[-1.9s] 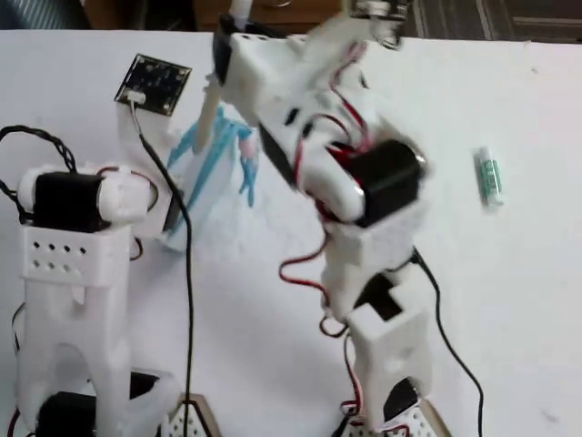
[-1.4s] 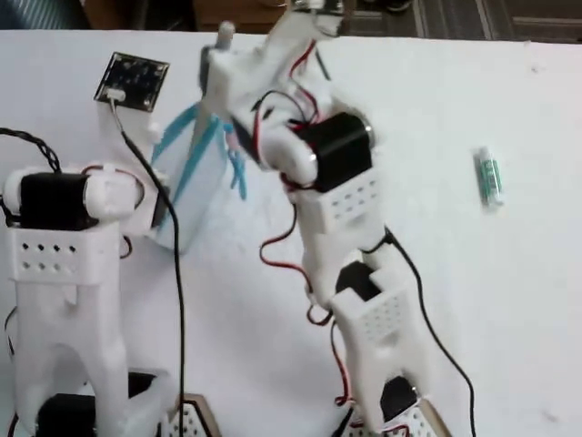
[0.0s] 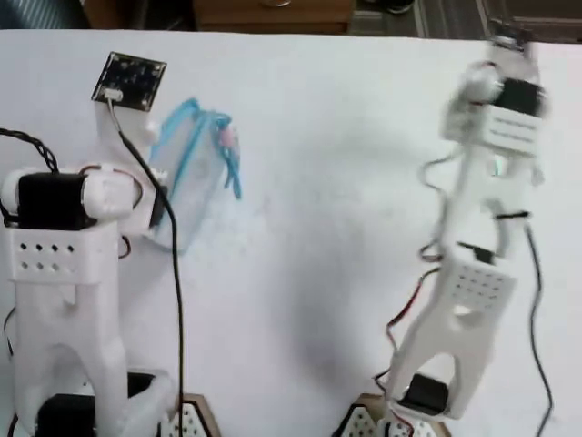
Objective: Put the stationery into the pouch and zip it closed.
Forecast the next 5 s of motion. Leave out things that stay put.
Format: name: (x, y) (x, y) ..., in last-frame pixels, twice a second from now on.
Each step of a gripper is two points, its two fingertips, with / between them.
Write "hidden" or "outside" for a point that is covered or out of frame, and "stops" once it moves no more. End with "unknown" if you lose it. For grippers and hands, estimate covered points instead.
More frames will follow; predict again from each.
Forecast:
green and white glue stick: (489, 178) hidden hidden hidden (379, 204) (376, 219) stops
right gripper: (471, 144)/(499, 147) (478, 179)/(503, 179) (462, 173)/(482, 171) (419, 174)/(437, 171) (368, 195)/(386, 191) (366, 214)/(385, 211) (366, 217)/(385, 214) (366, 225)/(385, 222) (366, 223)/(385, 220) (366, 214)/(385, 211) (365, 213)/(388, 209)

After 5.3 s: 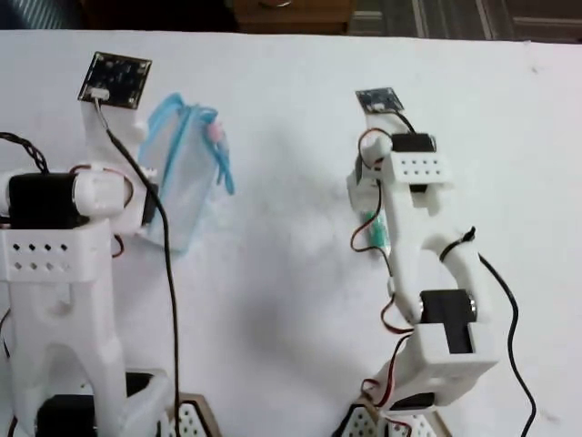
green and white glue stick: (377, 228) (372, 226) (370, 225) (369, 210) (368, 185) (351, 160) (267, 138) (184, 116) hidden hidden hidden
right gripper: (365, 211)/(393, 206) (358, 198)/(390, 189) (356, 215)/(384, 204) (355, 203)/(380, 194) (356, 171)/(379, 166) (341, 141)/(361, 139) (261, 113)/(278, 115) (181, 86)/(195, 90) (179, 88)/(192, 91) (197, 97)/(209, 98) (215, 106)/(226, 105)

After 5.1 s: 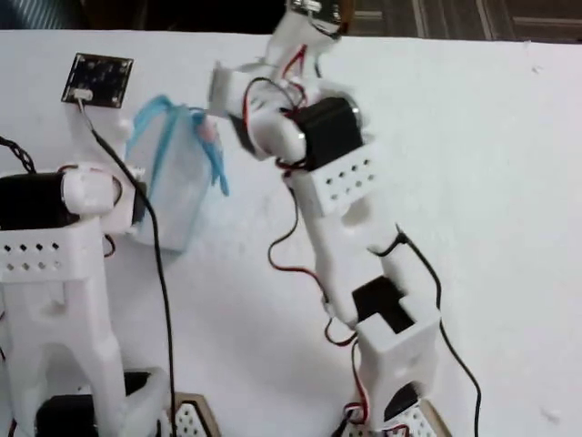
translucent pouch with blue zipper: (168, 176) (168, 176) (168, 176) (168, 176) (168, 176) (168, 175) (167, 175) (168, 175) (178, 177) (203, 180) (207, 186)
left gripper: (130, 189)/(135, 192) (130, 189)/(135, 192) (130, 189)/(135, 192) (130, 189)/(135, 192) (130, 189)/(135, 192) (130, 189)/(135, 192) (130, 189)/(135, 192) (130, 189)/(136, 192) (131, 186)/(143, 190) (125, 176)/(174, 187) (125, 175)/(157, 181)
right gripper: (218, 108)/(229, 106) (220, 168)/(230, 161) (236, 157)/(245, 152) (252, 147)/(260, 144) (267, 137)/(275, 135) (237, 139)/(246, 143) (207, 142)/(217, 151) (216, 139)/(226, 145) (279, 140)/(289, 137) (353, 135)/(362, 130) (374, 149)/(382, 144)

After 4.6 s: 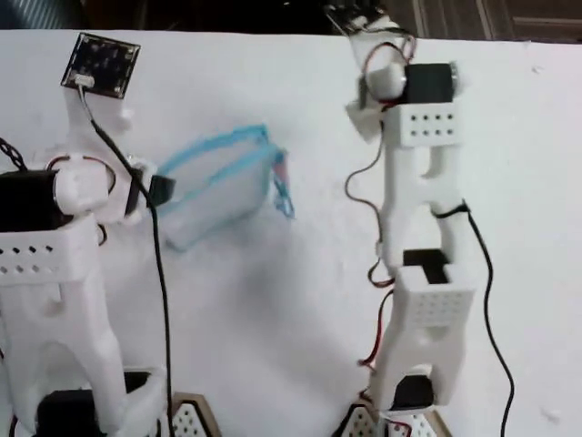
translucent pouch with blue zipper: (212, 188) (206, 186) (185, 168) (192, 170) (187, 169) (174, 165) (166, 163) (174, 171) (181, 179) (181, 183) (169, 180)
left gripper: (125, 175)/(176, 185) (125, 175)/(153, 180) (122, 171)/(130, 174) (130, 159)/(164, 164) (139, 159)/(168, 164) (144, 166)/(152, 170) (134, 168)/(143, 171) (134, 169)/(154, 172) (134, 170)/(165, 173) (135, 172)/(178, 180) (137, 176)/(195, 197)
right gripper: (369, 141)/(377, 136) (375, 151)/(383, 146) (366, 117)/(375, 117) (357, 132)/(366, 128) (351, 136)/(360, 131) (333, 133)/(342, 131) (270, 135)/(280, 140) (249, 138)/(263, 148) (228, 140)/(245, 156) (214, 142)/(230, 157) (210, 142)/(218, 149)

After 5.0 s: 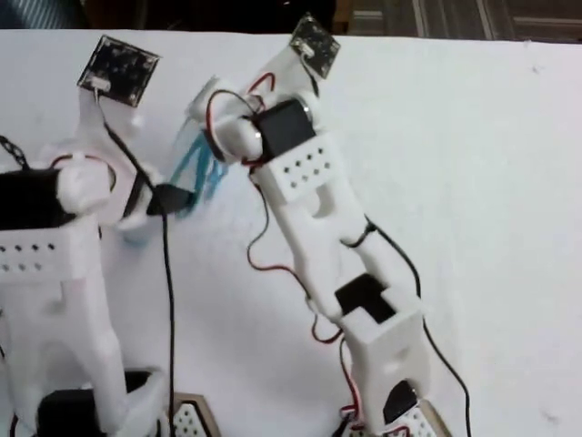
translucent pouch with blue zipper: (169, 180) (170, 181) (167, 181) (167, 185) (166, 185) (165, 185) (165, 186) (161, 185) (156, 183) (158, 168) (153, 163)
left gripper: (137, 176)/(195, 197) (102, 200)/(176, 245) (94, 201)/(153, 235) (131, 191)/(190, 211) (160, 192)/(216, 212) (169, 188)/(215, 207) (177, 183)/(214, 201) (181, 181)/(204, 198) (177, 180)/(191, 196) (156, 181)/(168, 191) (130, 188)/(141, 191)
right gripper: (210, 142)/(218, 149) (213, 139)/(220, 146) (211, 137)/(217, 143) (213, 137)/(219, 143) (210, 137)/(216, 143) (210, 137)/(216, 143) (209, 137)/(216, 144) (206, 138)/(213, 144) (200, 137)/(210, 145) (245, 106)/(263, 113) (249, 125)/(269, 124)

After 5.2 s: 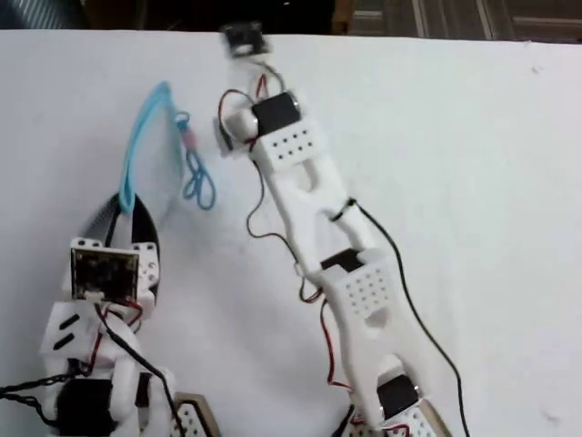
translucent pouch with blue zipper: (149, 166) (148, 166) (145, 168) (142, 170) (139, 168) (139, 168) (139, 168) (138, 168) (136, 168) (137, 168) (141, 166)
left gripper: (121, 191)/(132, 192) (118, 195)/(130, 195) (113, 198)/(126, 197) (108, 198)/(121, 198) stops
right gripper: (230, 152)/(250, 146) (207, 158)/(223, 143) (186, 165)/(202, 145) (170, 165)/(179, 154) (151, 108)/(157, 104) (145, 86)/(151, 81) (142, 83)/(148, 78) (139, 80)/(145, 75) (118, 63)/(140, 49) (118, 46)/(159, 32) (170, 103)/(203, 81)

